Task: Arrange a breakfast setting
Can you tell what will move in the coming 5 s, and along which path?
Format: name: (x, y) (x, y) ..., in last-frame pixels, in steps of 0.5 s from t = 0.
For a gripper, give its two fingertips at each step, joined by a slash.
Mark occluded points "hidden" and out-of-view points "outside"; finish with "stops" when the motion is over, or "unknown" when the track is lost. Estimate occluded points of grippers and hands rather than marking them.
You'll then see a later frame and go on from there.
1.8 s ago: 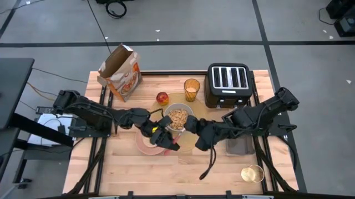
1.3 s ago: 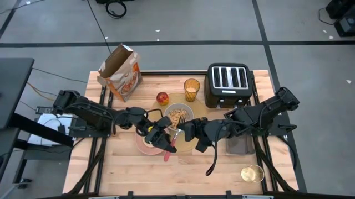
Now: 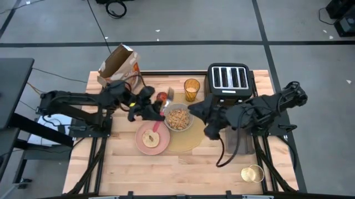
fork with pink handle: (163, 109) (159, 80) (149, 71) (151, 71) (154, 71) (157, 72) (173, 90) (189, 109) (202, 128) (202, 129) (200, 125)
robot's left gripper: (166, 119)/(165, 120) (164, 90)/(164, 91) (151, 72)/(152, 73) (148, 71)/(150, 72) (150, 66)/(151, 67) (154, 68)/(155, 69) (153, 67)/(156, 69) (130, 75)/(136, 85) (129, 88)/(132, 98) (135, 94)/(137, 104) (136, 96)/(139, 106)
robot's right gripper: (188, 112)/(187, 108) (181, 101)/(183, 95) (169, 85)/(173, 80) (151, 77)/(156, 71) (150, 70)/(154, 63) (149, 73)/(151, 66) (150, 70)/(150, 68) (173, 78)/(173, 77) (200, 129)/(200, 128) (201, 131)/(202, 130) (199, 126)/(200, 126)

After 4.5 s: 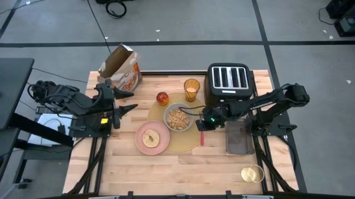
robot's left gripper: (135, 94)/(137, 104) (136, 96)/(139, 106) (136, 96)/(138, 106) (136, 98)/(139, 108) (137, 99)/(139, 109) (135, 98)/(137, 108) (135, 98)/(136, 108) (135, 98)/(136, 108) (136, 99)/(138, 110) (146, 114)/(146, 118) (154, 95)/(154, 97)
robot's right gripper: (201, 131)/(202, 130) (199, 126)/(200, 126) (199, 125)/(200, 124) (198, 123)/(200, 123) (199, 120)/(201, 120) (198, 119)/(200, 118) (196, 123)/(198, 121) (196, 127)/(197, 126) (199, 126)/(200, 124) (210, 116)/(209, 115) (220, 97)/(220, 95)

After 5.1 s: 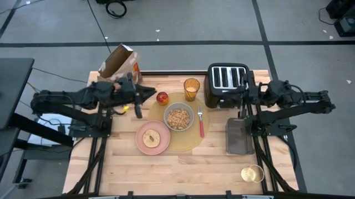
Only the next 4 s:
robot's left gripper: (156, 90)/(156, 92) (149, 98)/(149, 100) (139, 110)/(139, 112) stops
robot's right gripper: (221, 95)/(221, 93) (238, 103)/(238, 102) (226, 112)/(226, 111) (220, 118)/(220, 117) stops

